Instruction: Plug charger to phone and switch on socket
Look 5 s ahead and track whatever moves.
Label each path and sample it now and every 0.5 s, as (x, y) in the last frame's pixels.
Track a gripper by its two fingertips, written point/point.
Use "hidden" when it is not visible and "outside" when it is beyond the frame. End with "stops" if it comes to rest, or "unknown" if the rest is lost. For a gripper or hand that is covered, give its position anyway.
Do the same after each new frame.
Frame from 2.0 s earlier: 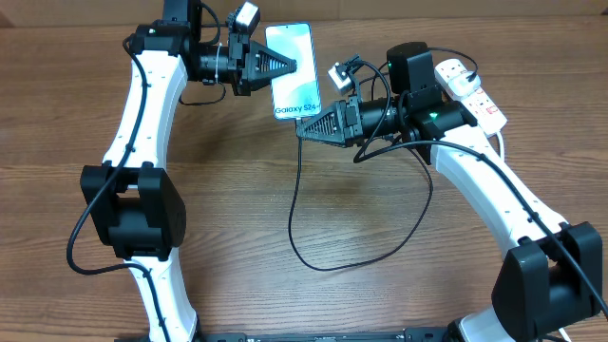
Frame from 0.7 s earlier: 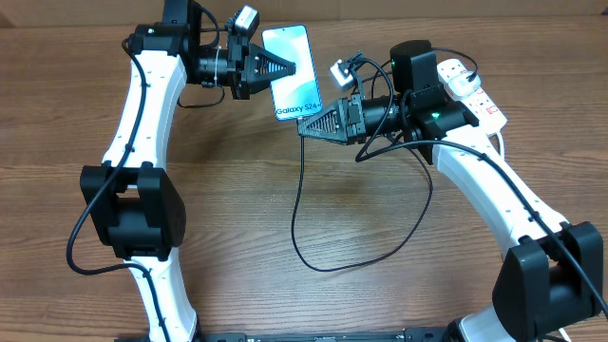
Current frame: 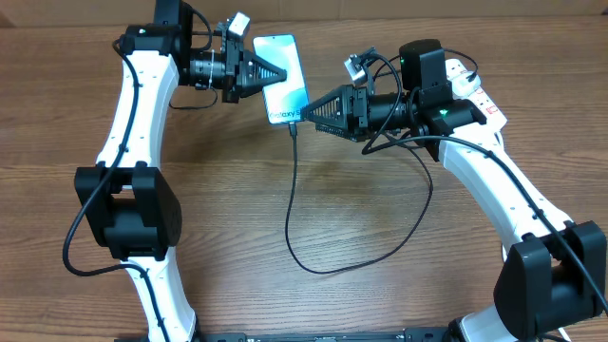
Galaxy phone with blue screen: (282, 79) (285, 97) (297, 123) (307, 148) (304, 149) (301, 149) stops
black charger cable: (380, 157) (378, 161) (380, 167) (384, 172) stops
robot's left gripper: (284, 77)/(284, 77) (286, 96)/(286, 96) (298, 122)/(298, 122) (308, 144)/(309, 144) (298, 147)/(305, 145) (279, 151)/(294, 148) (245, 90)/(290, 85) (211, 66)/(265, 59) stops
robot's right gripper: (305, 116)/(318, 124) (306, 120)/(319, 128) (306, 121)/(320, 131) (306, 123)/(321, 133) (306, 123)/(322, 133) (310, 132)/(332, 145) (366, 125)/(412, 134) (493, 52)/(545, 73) (519, 62)/(565, 81) (488, 81)/(529, 98) (488, 90)/(525, 109)

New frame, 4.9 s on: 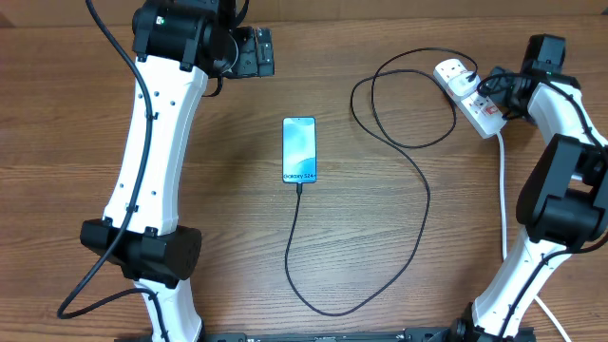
robot's right gripper: (491, 88)/(529, 107) (484, 88)/(519, 109) (484, 91)/(519, 112) (479, 93)/(514, 114) (473, 102)/(508, 122) (501, 97)/(548, 124) (446, 151)/(503, 163) (442, 199)/(497, 216) (442, 200)/(497, 218) (443, 200)/(498, 218) (447, 218)/(500, 226)

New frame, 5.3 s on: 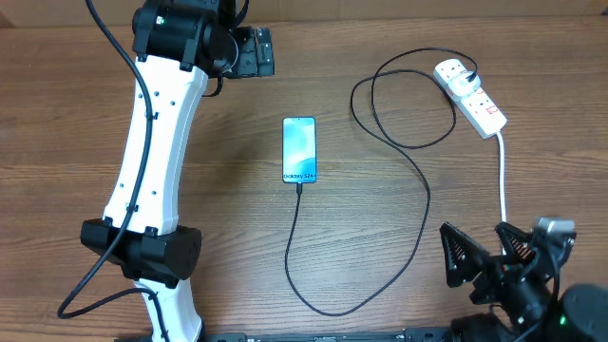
robot's right gripper: (446, 228)/(497, 224) (434, 206)/(481, 198) (421, 195)/(466, 183) (423, 194)/(470, 186) (425, 196)/(475, 186) stops

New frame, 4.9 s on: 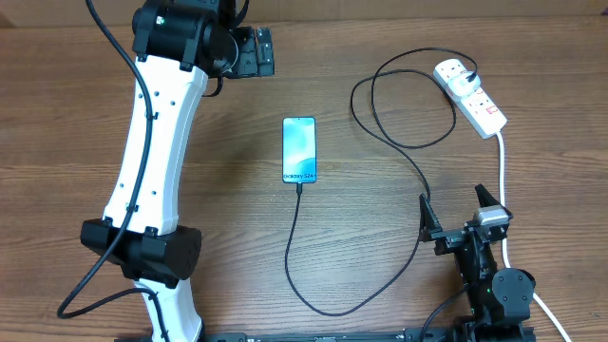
robot's left gripper: (211, 67)/(264, 60) (211, 67)/(264, 60) (211, 64)/(265, 58) (219, 69)/(273, 65) (200, 98)/(256, 89) (193, 152)/(247, 147) (187, 184)/(239, 183) (185, 198)/(233, 196) (170, 195)/(219, 194) (163, 196)/(211, 193) (152, 206)/(200, 196)

